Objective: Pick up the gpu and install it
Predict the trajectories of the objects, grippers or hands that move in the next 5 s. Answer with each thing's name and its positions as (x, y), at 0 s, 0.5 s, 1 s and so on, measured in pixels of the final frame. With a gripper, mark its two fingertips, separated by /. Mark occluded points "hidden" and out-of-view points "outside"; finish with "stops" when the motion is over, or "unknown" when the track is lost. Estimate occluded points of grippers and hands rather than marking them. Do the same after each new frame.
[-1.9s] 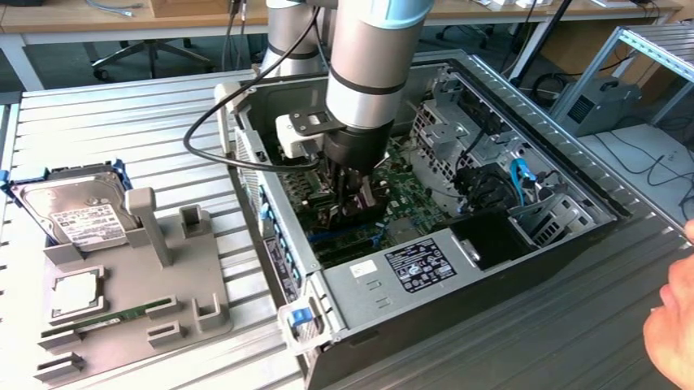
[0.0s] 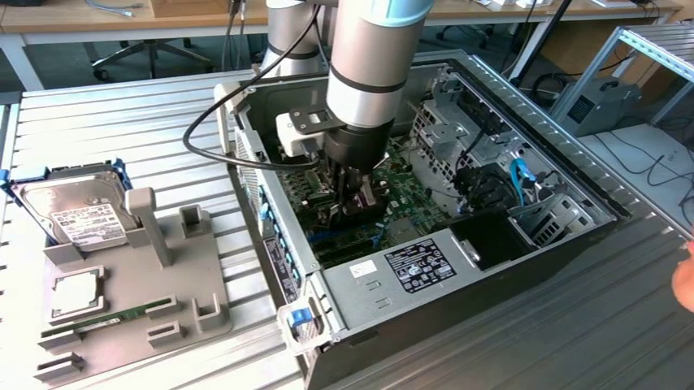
gripper: (338, 209)/(342, 218) (338, 209)/(342, 217) (339, 207)/(343, 215) (338, 207)/(343, 215) (337, 207)/(341, 216) (337, 208)/(341, 217) (336, 210)/(341, 218) (336, 211)/(341, 219) (336, 210)/(341, 219) (335, 206)/(343, 222) (337, 193)/(346, 209)

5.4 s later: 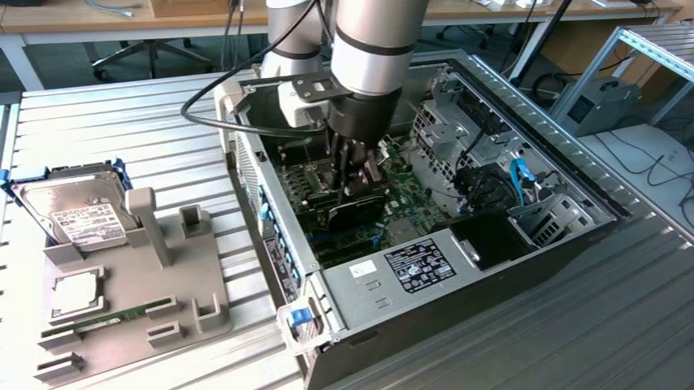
gripper: (339, 186)/(347, 201) (349, 190)/(350, 191) (353, 189)/(353, 189) (353, 189)/(353, 189) (349, 190)/(349, 191) (329, 200)/(329, 201) (327, 206)/(327, 206) (323, 211)/(323, 211) (322, 212)/(322, 213) (323, 208)/(323, 208) (328, 202)/(328, 202)

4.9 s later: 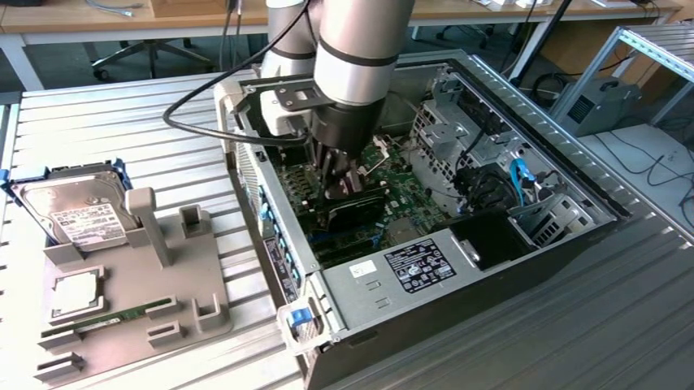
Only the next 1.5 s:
gripper: (325, 203)/(325, 203) (337, 196)/(338, 197) (345, 191)/(345, 191) (354, 186)/(354, 186)

